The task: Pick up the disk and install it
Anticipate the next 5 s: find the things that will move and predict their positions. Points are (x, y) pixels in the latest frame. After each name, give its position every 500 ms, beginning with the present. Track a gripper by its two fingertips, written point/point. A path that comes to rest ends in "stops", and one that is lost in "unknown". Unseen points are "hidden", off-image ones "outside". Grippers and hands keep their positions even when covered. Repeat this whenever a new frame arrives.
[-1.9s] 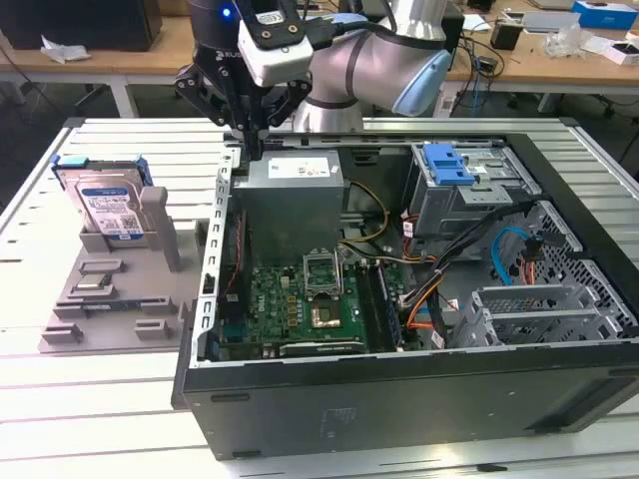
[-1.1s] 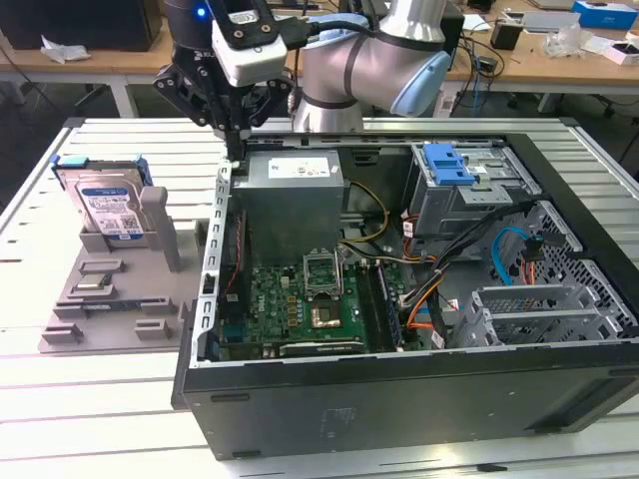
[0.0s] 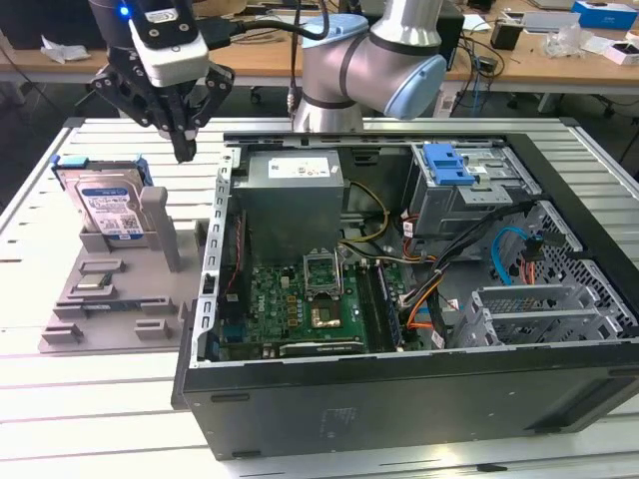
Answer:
gripper: (183, 156)/(183, 156) (173, 156)/(173, 156) (162, 156)/(161, 156) (152, 156)/(151, 156) (139, 156)/(138, 156) (127, 156)/(127, 156) (117, 156)/(116, 156) (102, 157)/(102, 157) (92, 157)/(91, 157) (81, 157)/(81, 157) (71, 157)/(70, 157)

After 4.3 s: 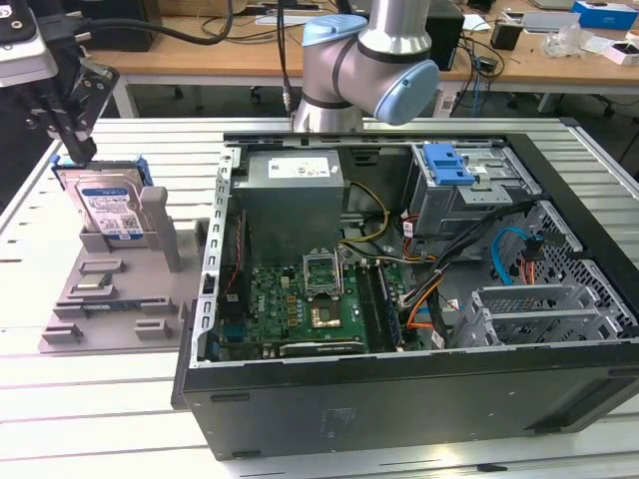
gripper: (85, 157)/(84, 157) (75, 157)/(75, 157) (62, 157)/(61, 157) (51, 158)/(51, 158) (47, 156)/(46, 156) (37, 156)/(37, 156) (28, 155)/(28, 155) stops

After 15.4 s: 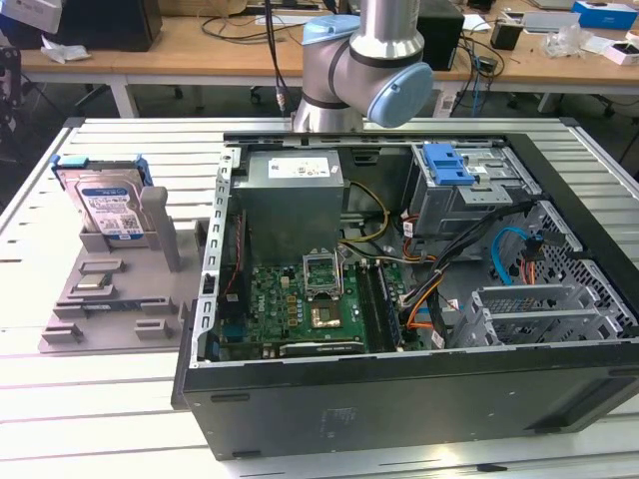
gripper: (12, 157)/(11, 157) (11, 157)/(11, 157) (11, 157)/(10, 157) (10, 157)/(10, 158) (10, 158)/(10, 158) (10, 158)/(10, 158) (13, 152)/(6, 163) (17, 144)/(0, 169) (18, 141)/outside (25, 135)/(7, 163) (30, 130)/(13, 157)

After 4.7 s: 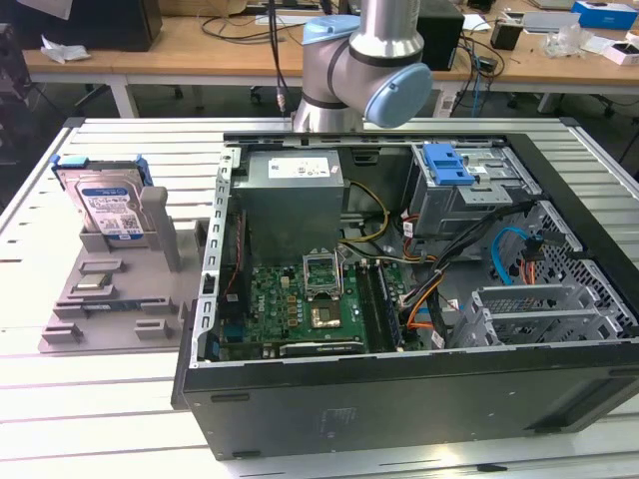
gripper: (28, 133)/(10, 160) (32, 129)/(15, 156) (37, 125)/(21, 150) (43, 122)/(27, 147) (47, 121)/(32, 146) (52, 120)/(37, 144) (59, 121)/(45, 145) (67, 124)/(54, 148) (74, 132)/(62, 156) (77, 137)/(65, 161) (79, 139)/(67, 163)

